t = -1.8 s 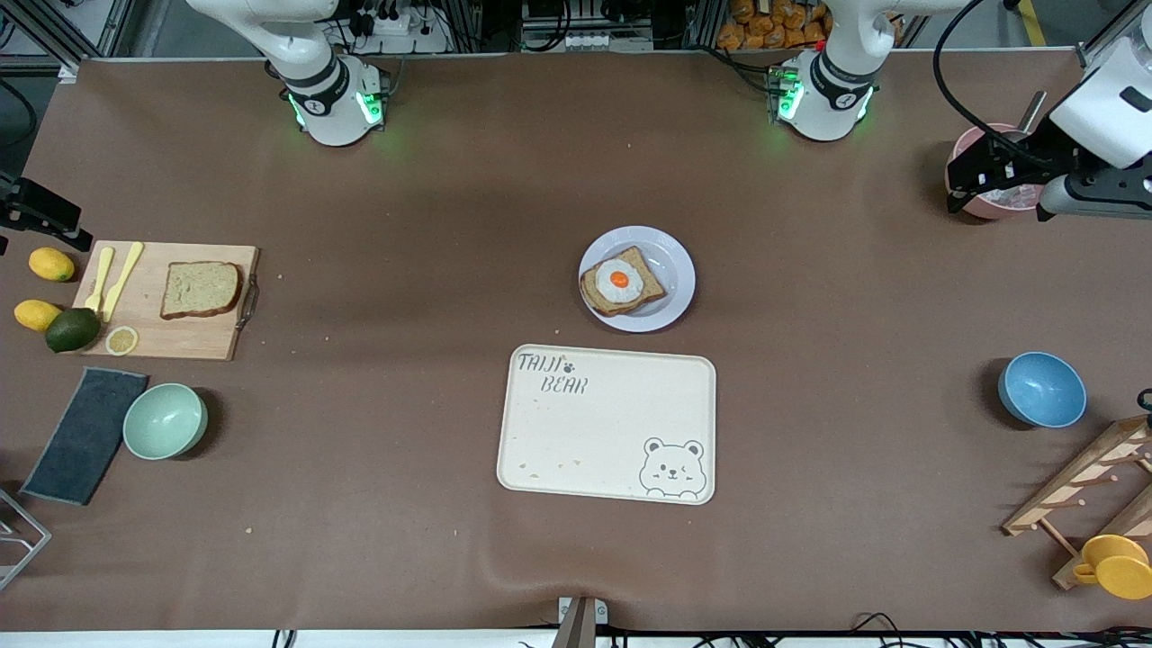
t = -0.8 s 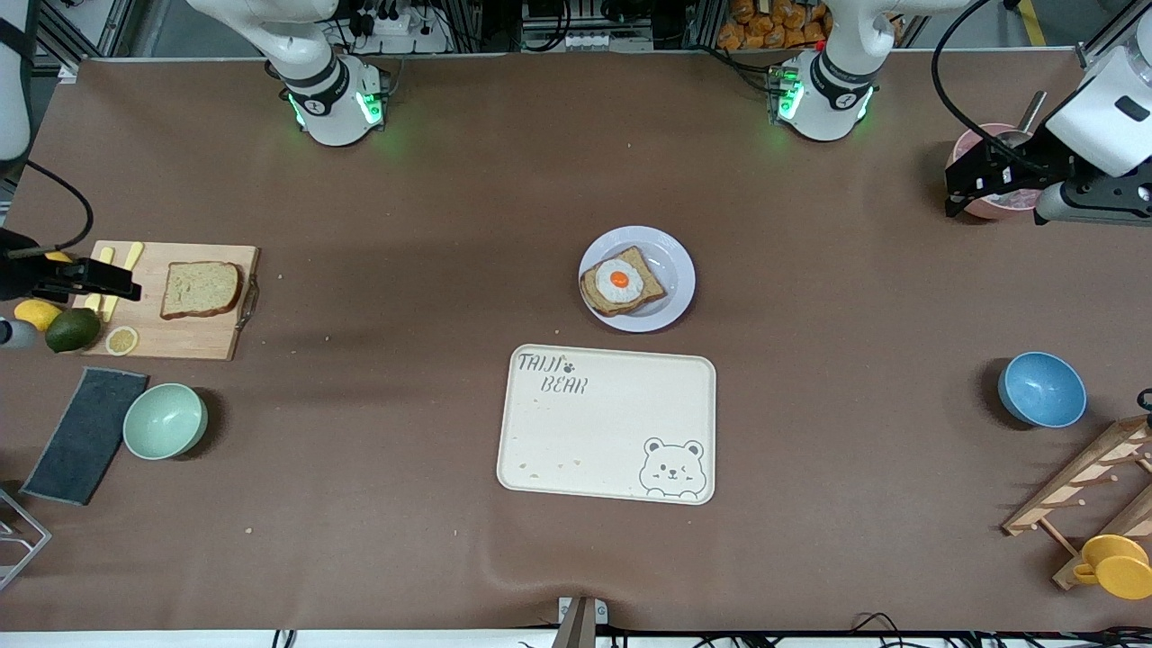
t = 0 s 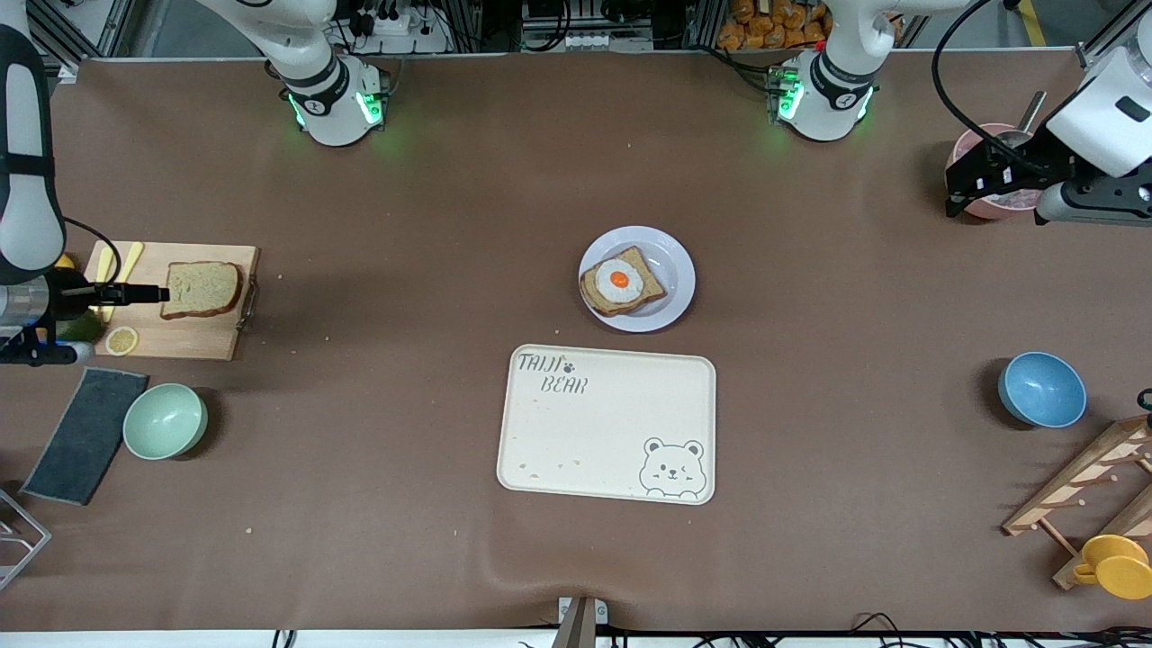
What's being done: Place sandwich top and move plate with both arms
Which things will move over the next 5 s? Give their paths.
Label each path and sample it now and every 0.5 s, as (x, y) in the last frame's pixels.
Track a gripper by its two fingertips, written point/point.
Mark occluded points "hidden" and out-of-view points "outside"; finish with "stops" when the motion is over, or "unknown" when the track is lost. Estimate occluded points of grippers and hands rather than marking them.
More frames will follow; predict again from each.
plain bread slice: (202, 290) (202, 290) (202, 290) (203, 289) (204, 289) (206, 288) (230, 289) (297, 286) (406, 276) (515, 266) (590, 267)
robot's right gripper: (117, 294)/(164, 294) (127, 288)/(163, 286) (141, 294)/(170, 289) (153, 298)/(178, 292) (164, 300)/(180, 295) (169, 298)/(172, 297) (182, 298)/(184, 297) (254, 301)/(255, 300) (395, 278)/(396, 278) (481, 274)/(483, 274) (563, 273)/(565, 273)

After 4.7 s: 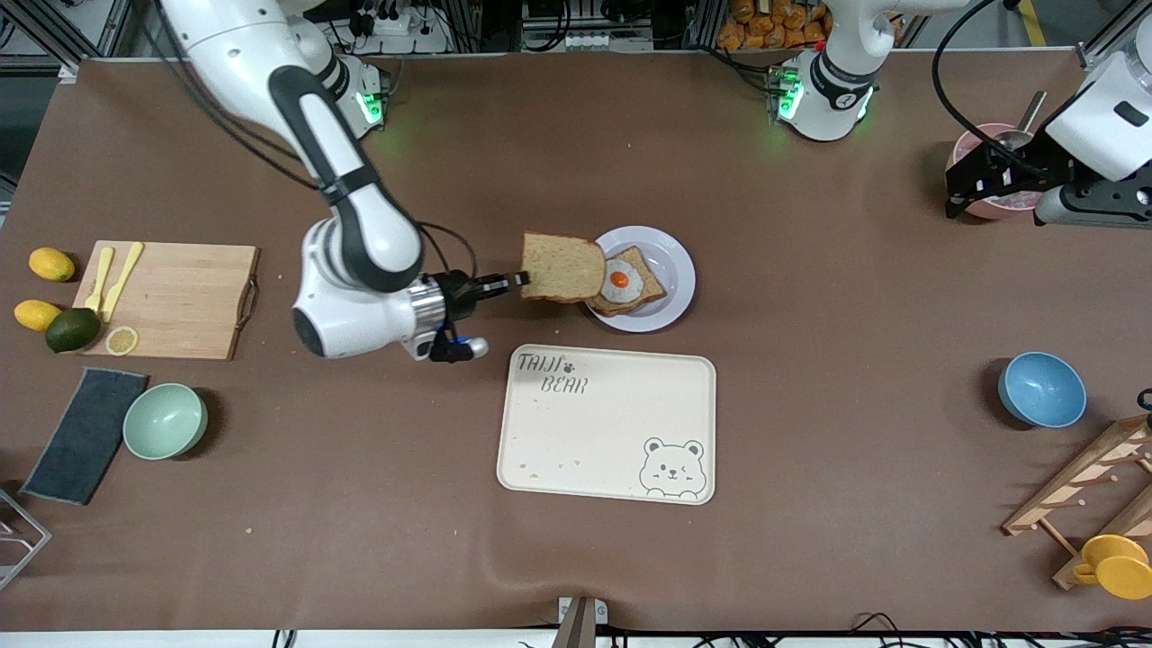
plain bread slice: (563, 266) (611, 268) (627, 274) stops
robot's left gripper: (951, 212)/(1032, 219) (952, 212)/(1032, 219) (952, 212)/(1032, 219) (952, 212)/(1032, 219) (952, 214)/(1032, 220) (934, 241)/(1004, 247) (912, 262)/(976, 266) (888, 277)/(944, 283) (830, 294)/(871, 305) (774, 281)/(797, 298) (731, 270)/(748, 288)
robot's right gripper: (525, 276)/(526, 275) (577, 274)/(579, 274) (592, 278)/(594, 277) (584, 280)/(606, 281) (542, 276)/(580, 280) (426, 278)/(469, 282) (313, 300)/(356, 303) (181, 336)/(225, 327) (108, 275)/(163, 272) (128, 242)/(187, 252) (110, 267)/(169, 277)

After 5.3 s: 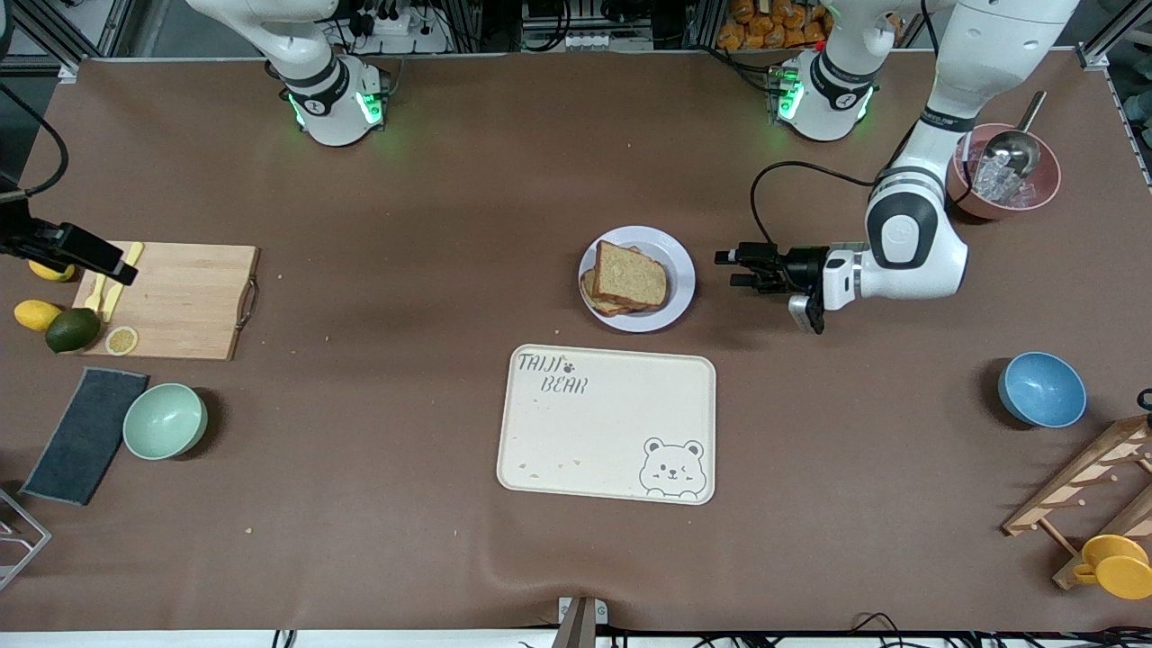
plain bread slice: (630, 275) (630, 275) (630, 275) (630, 275) (624, 275) (616, 273) (616, 276) (620, 286) (629, 332) (641, 396) (633, 424)
white round plate: (637, 279) (637, 279) (637, 279) (637, 279) (632, 277) (624, 274) (622, 276) (625, 286) (634, 329) (645, 389) (637, 415)
toast with fried egg: (623, 283) (623, 283) (623, 283) (623, 283) (617, 282) (609, 279) (608, 282) (611, 292) (619, 337) (629, 400) (622, 427)
robot's left gripper: (715, 259)/(729, 278) (699, 261)/(708, 281) (685, 271)/(693, 290) (678, 276)/(686, 295) (668, 279)/(674, 294) (660, 284)/(661, 286) (661, 286)/(662, 287) (667, 297)/(667, 298) (691, 326)/(691, 327) (699, 391)/(699, 392) (687, 419)/(687, 419)
robot's right gripper: (68, 266)/(130, 277) (55, 266)/(120, 278) (31, 264)/(105, 277) stops

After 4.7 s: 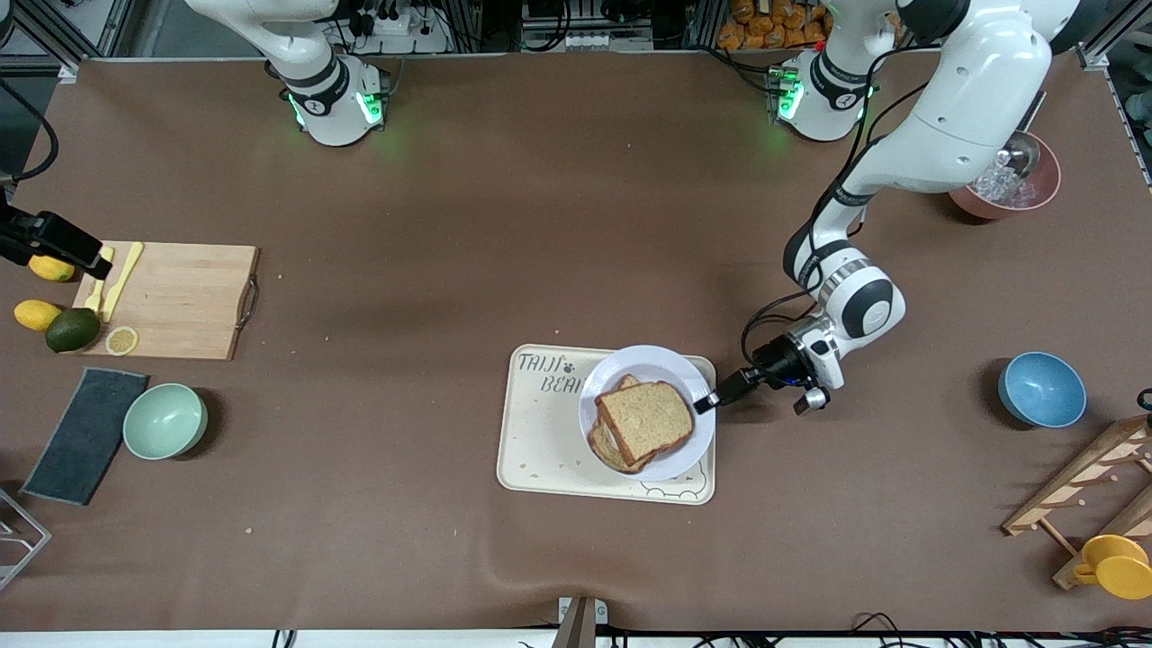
robot's left gripper: (697, 411)/(697, 411) (675, 416)/(676, 416) (674, 417)/(674, 417) (676, 418)/(676, 418) (680, 420)/(680, 420) (679, 420)/(681, 423) (681, 417)/(683, 425) (707, 431)/(708, 439) (722, 438)/(731, 446) (762, 436)/(781, 444) (786, 425)/(816, 434)

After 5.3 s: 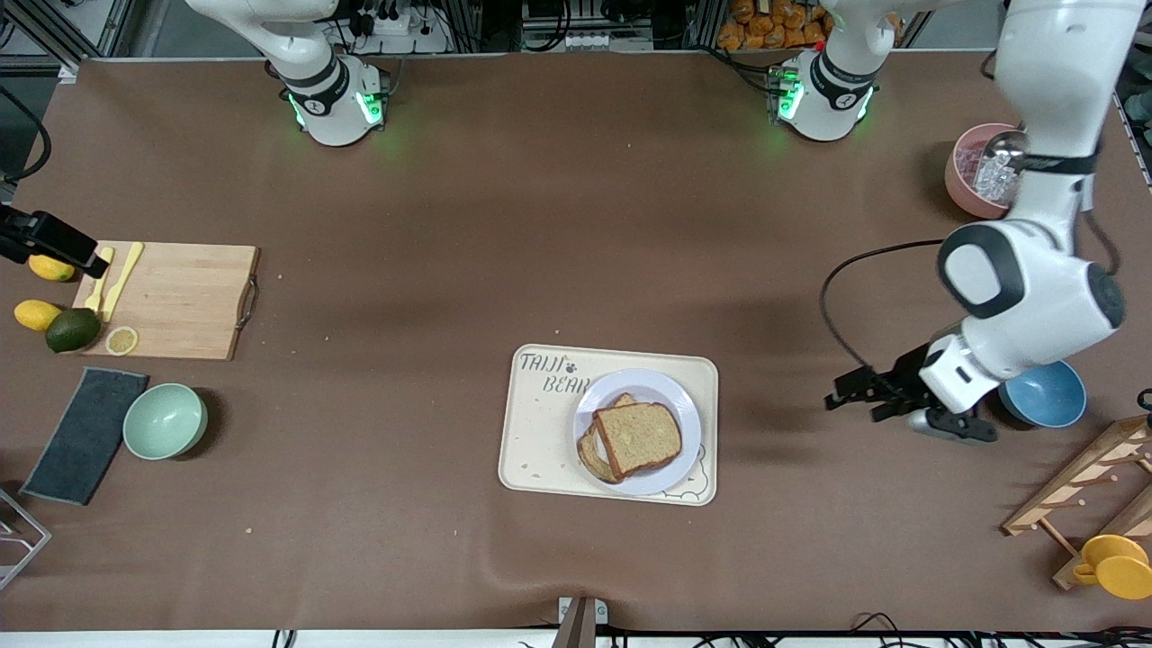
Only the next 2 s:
robot's left gripper: (831, 405)/(874, 416) (918, 352)/(977, 360) (946, 297)/(1015, 305) (949, 235)/(1027, 245) (939, 216)/(1022, 227)

